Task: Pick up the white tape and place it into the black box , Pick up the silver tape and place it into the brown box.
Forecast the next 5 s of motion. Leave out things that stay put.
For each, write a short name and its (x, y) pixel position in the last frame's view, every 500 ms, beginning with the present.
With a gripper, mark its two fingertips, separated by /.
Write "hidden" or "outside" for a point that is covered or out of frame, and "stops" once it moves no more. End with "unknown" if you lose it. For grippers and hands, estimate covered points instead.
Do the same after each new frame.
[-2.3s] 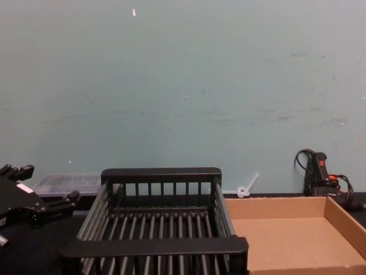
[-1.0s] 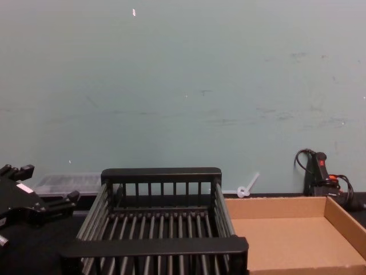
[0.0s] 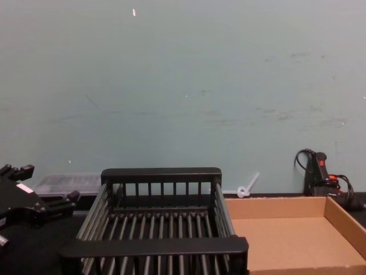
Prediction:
white tape roll: hidden hidden hidden (351, 234) (321, 200) (282, 187) (241, 183) (207, 182) (199, 185) (194, 201) (185, 217)
robot's right gripper: outside outside outside outside (339, 175)/(343, 174) (298, 164)/(301, 162) (255, 157)/(258, 156) (218, 159)/(221, 157) (213, 159)/(216, 157) (210, 160)/(217, 155) (202, 165)/(223, 151)

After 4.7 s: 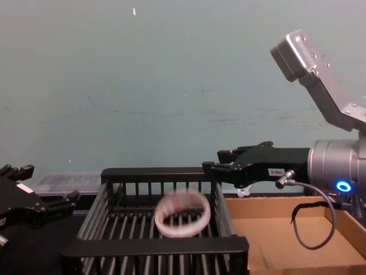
white tape roll: (182, 214) (186, 220) stops
robot's right gripper: (207, 162)/(219, 154) (199, 167)/(225, 150) (197, 168)/(228, 149) (210, 158)/(242, 140) (243, 168)/(274, 149) (270, 212)/(301, 189) (277, 274)/(307, 243) outside outside outside outside

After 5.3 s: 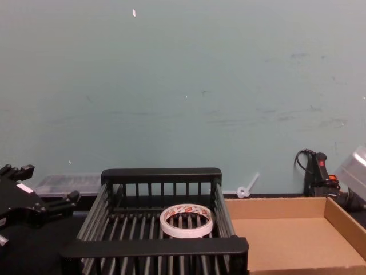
silver tape roll: hidden hidden hidden hidden hidden hidden hidden (294, 231) (299, 218) (302, 220) (302, 233)
robot's right gripper: outside outside outside outside outside outside outside (298, 211)/(304, 207) (305, 201)/(312, 198) (307, 201)/(313, 198) (301, 203)/(315, 196)

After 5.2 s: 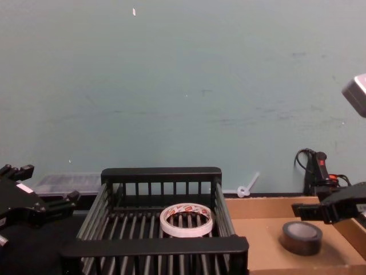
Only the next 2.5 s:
robot's right gripper: (297, 204)/(318, 195) (291, 207)/(325, 192) (312, 173)/(352, 159) (335, 176)/outside (339, 173)/outside (338, 174)/outside

